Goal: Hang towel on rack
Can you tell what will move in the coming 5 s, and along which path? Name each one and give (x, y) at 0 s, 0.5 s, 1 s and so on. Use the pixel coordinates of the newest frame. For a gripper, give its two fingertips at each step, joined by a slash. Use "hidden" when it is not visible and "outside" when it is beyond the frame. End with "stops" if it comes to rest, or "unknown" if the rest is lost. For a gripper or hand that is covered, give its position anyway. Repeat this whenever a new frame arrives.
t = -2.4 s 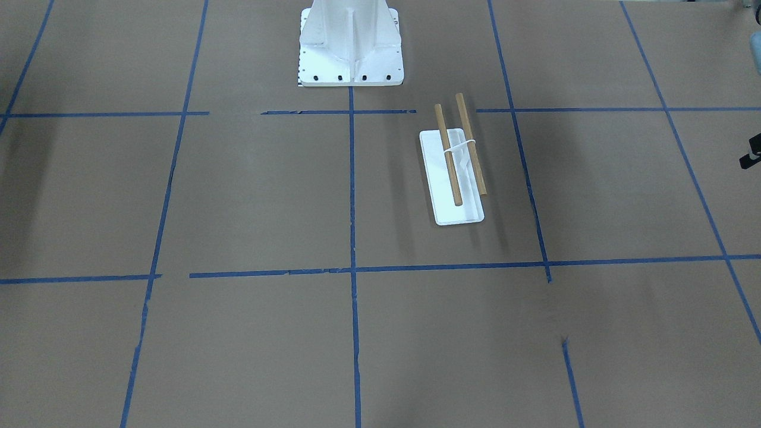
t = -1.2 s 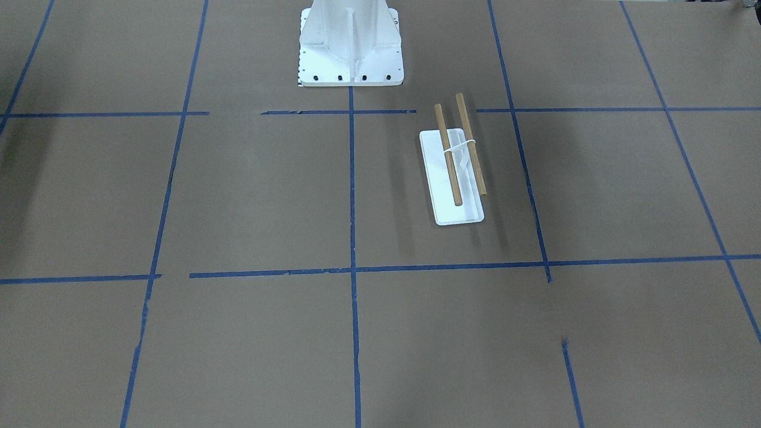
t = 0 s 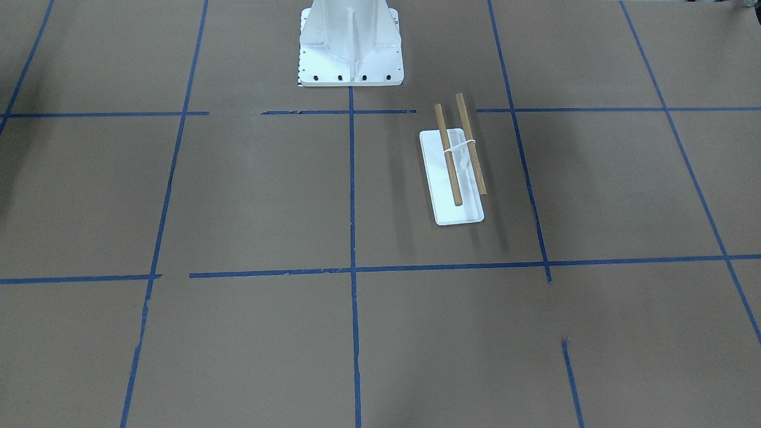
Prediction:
purple towel: hidden hidden hidden hidden hidden hidden (120, 205) (208, 177) (296, 149) (317, 151) (323, 149)
robot's left gripper: outside outside outside outside outside outside/(760, 161) outside/(724, 167) (660, 185)/(629, 184) (564, 178)/(534, 184) (473, 151)/(439, 160) (413, 144)/(377, 155)
robot's right gripper: outside outside outside outside outside outside (78, 177)/(78, 177) (197, 147)/(196, 147) (280, 113)/(279, 113) (312, 107)/(312, 108) (324, 105)/(324, 106)

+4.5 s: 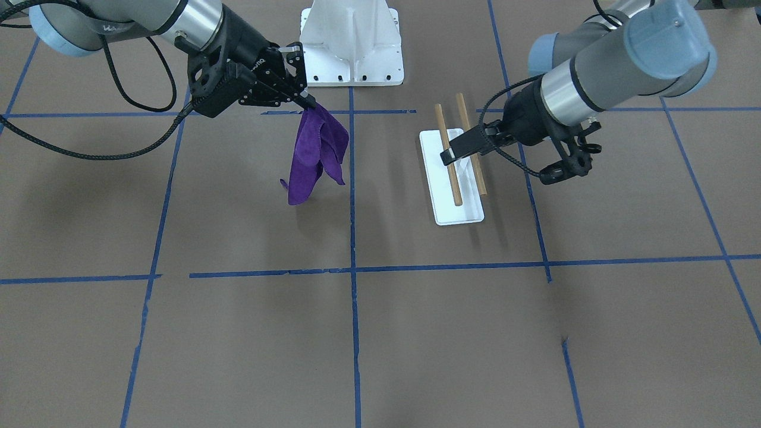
purple towel: (316, 151) (322, 149) (329, 147) (329, 146) (326, 146) (327, 146) (334, 149) (356, 162) (409, 154) (465, 142) (462, 146)
robot's left gripper: (478, 152)/(444, 161) (417, 144)/(382, 154) (381, 151)/(346, 162) (353, 146)/(321, 154) (337, 141)/(316, 145) (324, 141)/(324, 141) (324, 137)/(323, 137) (367, 120)/(366, 120) (461, 110)/(460, 109) (542, 126)/(541, 126) (557, 135)/(556, 135)
robot's right gripper: (311, 107)/(310, 108) (324, 106)/(323, 106) (328, 102)/(327, 102) (329, 100)/(328, 101) (329, 99)/(328, 100) (328, 99)/(327, 100) (323, 98)/(317, 103) (286, 89)/(253, 113) (227, 110)/(188, 130) (188, 129)/(147, 147) (180, 132)/(138, 151)

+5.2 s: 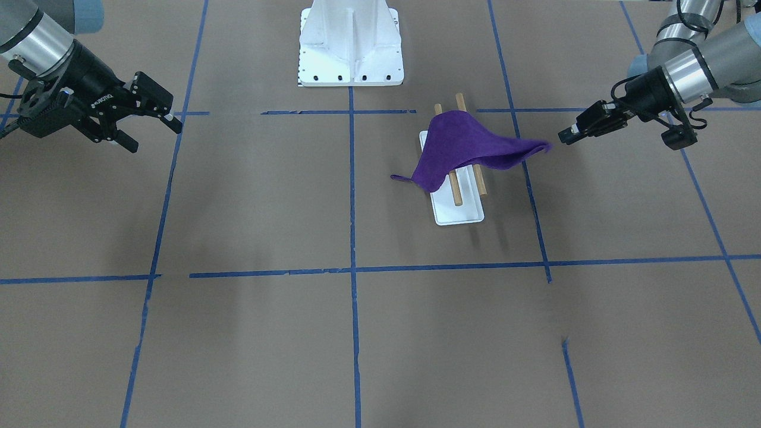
robot's left gripper: (563, 141)/(560, 140) (595, 154)/(577, 147) (644, 179)/(619, 169) (748, 192)/(706, 181) outside outside outside outside outside outside outside
robot's right gripper: (175, 133)/(133, 151) (117, 151)/(73, 165) (10, 182)/outside outside outside outside outside stops

